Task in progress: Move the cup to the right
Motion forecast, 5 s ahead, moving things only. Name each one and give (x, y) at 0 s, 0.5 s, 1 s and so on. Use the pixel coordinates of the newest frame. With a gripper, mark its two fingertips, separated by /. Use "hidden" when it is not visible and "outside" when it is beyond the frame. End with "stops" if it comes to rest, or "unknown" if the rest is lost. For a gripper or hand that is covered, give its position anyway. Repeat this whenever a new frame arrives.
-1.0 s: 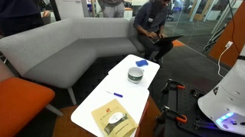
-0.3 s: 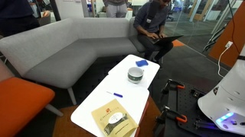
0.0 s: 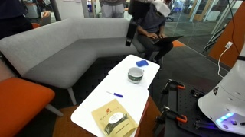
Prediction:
white and green cup: (136, 75) (136, 75) (136, 75) (136, 75) (136, 75) (136, 75) (136, 73) (137, 67) (137, 60) (137, 60) (136, 62)
gripper: (131, 35)/(128, 43) (119, 59)/(114, 68) (125, 61)/(117, 67) (133, 70)/(124, 75) (133, 72)/(124, 75) (131, 76)/(127, 77) (130, 74)/(129, 74) (134, 61)/(133, 62) (132, 58)/(131, 58) (132, 60)/(132, 60) (131, 62)/(130, 63)

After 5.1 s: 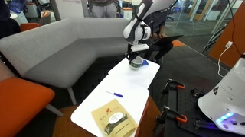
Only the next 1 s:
gripper: (131, 63)/(130, 63) (132, 63)/(130, 64) (133, 59)/(126, 60)

